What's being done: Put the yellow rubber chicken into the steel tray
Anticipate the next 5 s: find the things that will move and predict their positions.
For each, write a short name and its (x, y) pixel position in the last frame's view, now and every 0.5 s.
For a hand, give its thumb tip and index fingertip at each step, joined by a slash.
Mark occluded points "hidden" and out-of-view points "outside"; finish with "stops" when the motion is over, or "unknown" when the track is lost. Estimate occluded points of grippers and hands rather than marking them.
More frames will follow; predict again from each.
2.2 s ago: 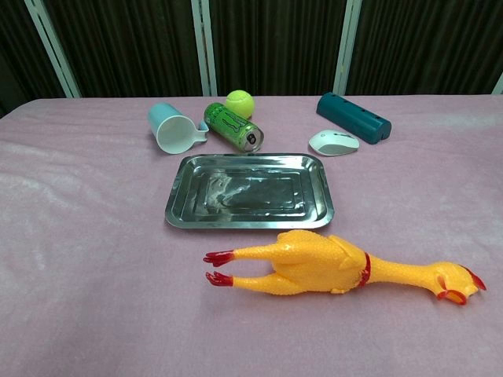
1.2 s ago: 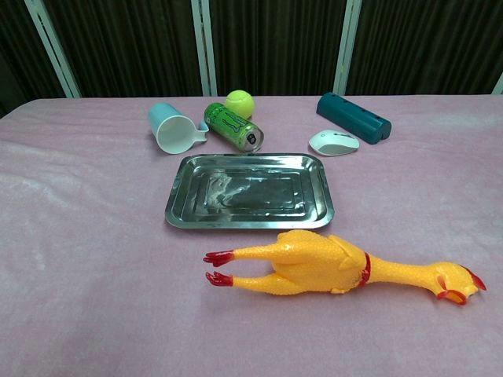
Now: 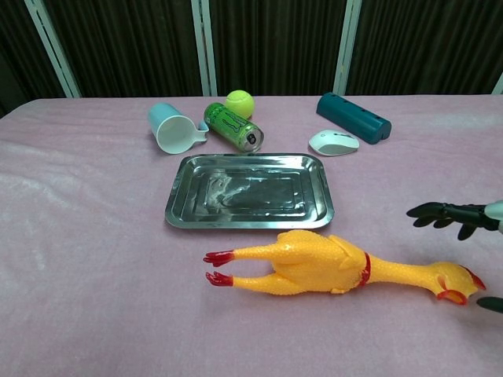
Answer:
yellow rubber chicken: (340, 268) (340, 268) (340, 268) (338, 266) (337, 258) (355, 211) (348, 170) (335, 138) (326, 135) (314, 131) (313, 127)
left robot hand: outside outside outside outside outside outside outside (140, 110)/(169, 40) (227, 120)/(238, 53) (283, 136)/(278, 70) (287, 123)/(279, 85)
right robot hand: (478, 302)/(407, 213) (427, 293)/(365, 215) (393, 290)/(341, 227) (379, 283)/(346, 243) (374, 269)/(354, 239) (397, 227)/(377, 192) (389, 185)/(372, 151) (375, 154)/(361, 121) (366, 150)/(353, 117) (356, 145)/(344, 112) (355, 142)/(342, 108)

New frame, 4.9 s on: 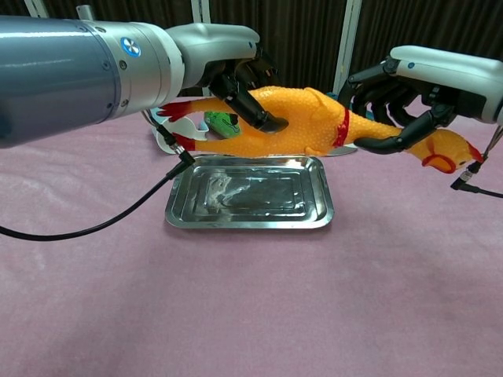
yellow rubber chicken: (313, 127) (315, 126) (322, 124) (323, 121) (328, 125) (330, 123) (340, 128) (325, 130) (261, 129) (255, 153) (255, 177)
left robot hand: (287, 123)/(278, 85) (290, 122)/(282, 86) (281, 137)/(269, 47) (286, 132)/(282, 82) (288, 132)/(285, 85) (292, 128)/(286, 82) (267, 126)/(268, 49) (175, 86)/(171, 6) (20, 108)/(24, 16) outside outside
right robot hand: (354, 142)/(342, 108) (357, 142)/(344, 108) (362, 139)/(350, 107) (362, 136)/(351, 104) (364, 140)/(352, 108) (366, 137)/(355, 105) (378, 140)/(366, 109) (361, 138)/(348, 108) (298, 136)/(288, 110) (281, 156)/(274, 135) (288, 172)/(265, 123)

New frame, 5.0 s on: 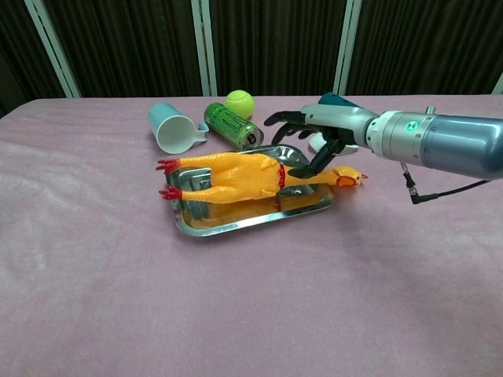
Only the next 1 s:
yellow rubber chicken: (255, 177) (260, 188) (261, 189)
right robot hand: (288, 172)/(265, 123) (314, 165)/(287, 95) (464, 85)/(451, 47)

